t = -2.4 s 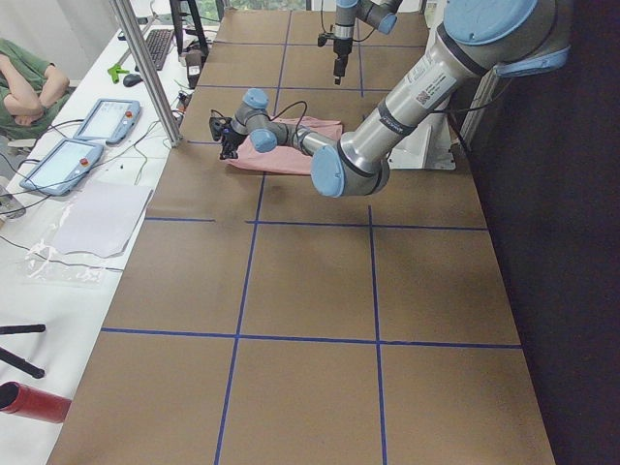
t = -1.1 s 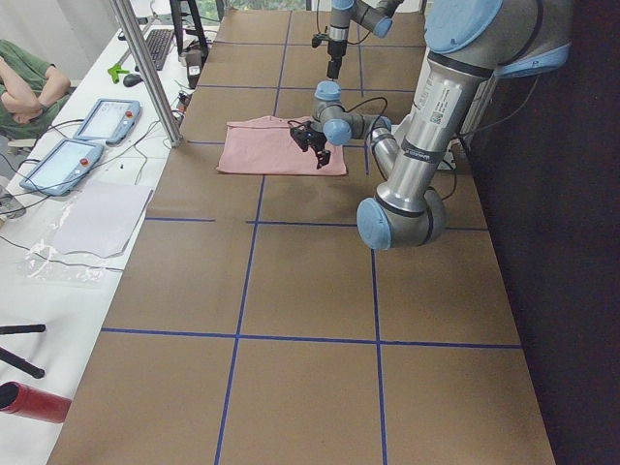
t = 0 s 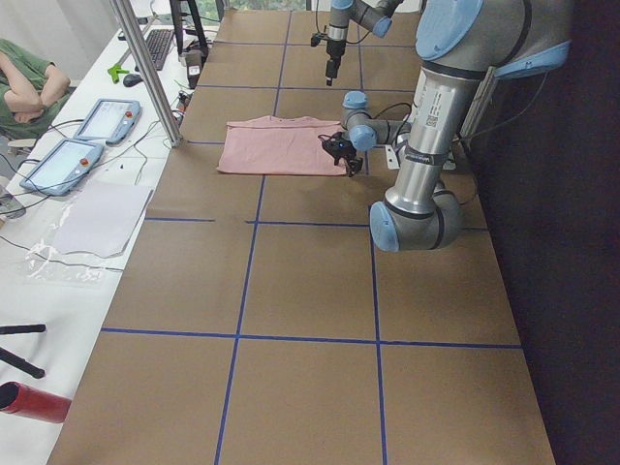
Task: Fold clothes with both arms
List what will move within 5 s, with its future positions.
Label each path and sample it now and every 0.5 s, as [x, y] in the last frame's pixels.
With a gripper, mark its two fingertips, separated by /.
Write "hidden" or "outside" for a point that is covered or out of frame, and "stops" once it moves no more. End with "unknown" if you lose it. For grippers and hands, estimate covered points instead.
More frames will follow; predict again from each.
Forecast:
robot's left gripper: [351, 176]/[337, 165] [347, 176]/[338, 168] [344, 169]/[343, 169] stops
robot's right gripper: [328, 86]/[333, 79] [328, 86]/[333, 79] [328, 86]/[333, 79] [327, 90]/[332, 82] [324, 109]/[332, 101] [331, 124]/[340, 114] [333, 131]/[342, 120] [334, 132]/[342, 121] [335, 132]/[341, 125] [334, 131]/[339, 125] [334, 128]/[335, 128]

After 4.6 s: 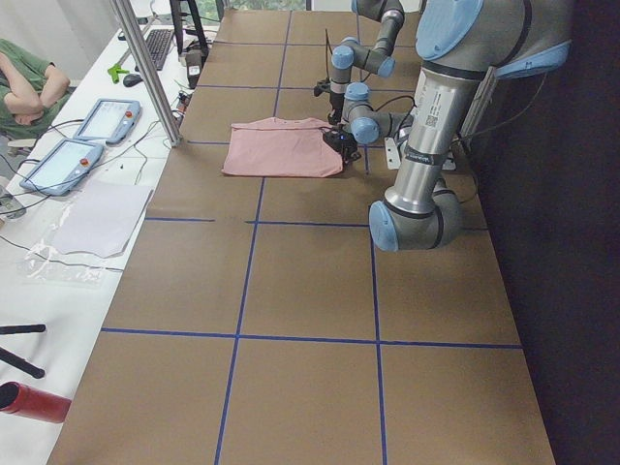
pink shirt: [284, 148] [285, 148] [287, 148] [290, 147] [298, 147] [288, 147] [282, 147] [277, 146] [274, 146] stops
robot's left gripper: [344, 166]/[344, 165] [344, 166]/[344, 166] [344, 166]/[344, 165] [350, 159]/[350, 159] [361, 154]/[360, 153] [333, 147]/[332, 147] [311, 150]/[310, 150] [263, 155]/[262, 154] [228, 171]/[221, 158] [226, 174]/[218, 155] [214, 188]/[215, 167]
robot's right gripper: [334, 131]/[338, 125] [335, 128]/[335, 128] [334, 127]/[334, 126] [339, 120]/[340, 119] [342, 116]/[342, 116] [322, 109]/[322, 109] [300, 114]/[301, 114] [266, 120]/[266, 120] [236, 116]/[241, 113] [226, 104]/[238, 96] [237, 63]/[243, 53]

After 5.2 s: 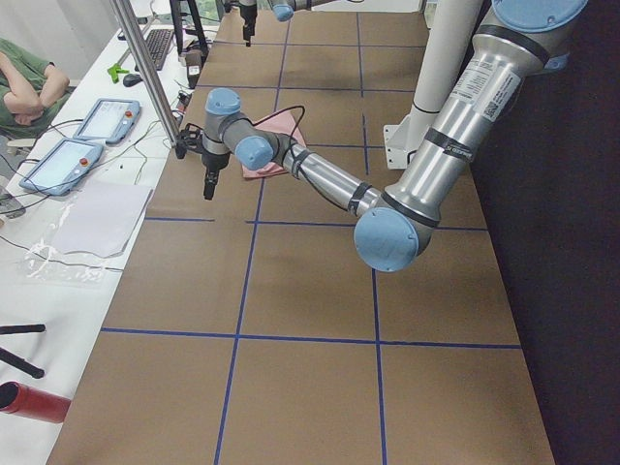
robot's left gripper: [208, 200]/[213, 178] [203, 264]/[220, 240] [226, 315]/[246, 287] [234, 334]/[251, 305] [241, 332]/[257, 302] [248, 345]/[266, 313] [249, 347]/[266, 315] [251, 349]/[267, 316] [256, 345]/[264, 310] stops
robot's right gripper: [249, 47]/[252, 37] [288, 16]/[287, 8] [302, 9]/[301, 2] stops

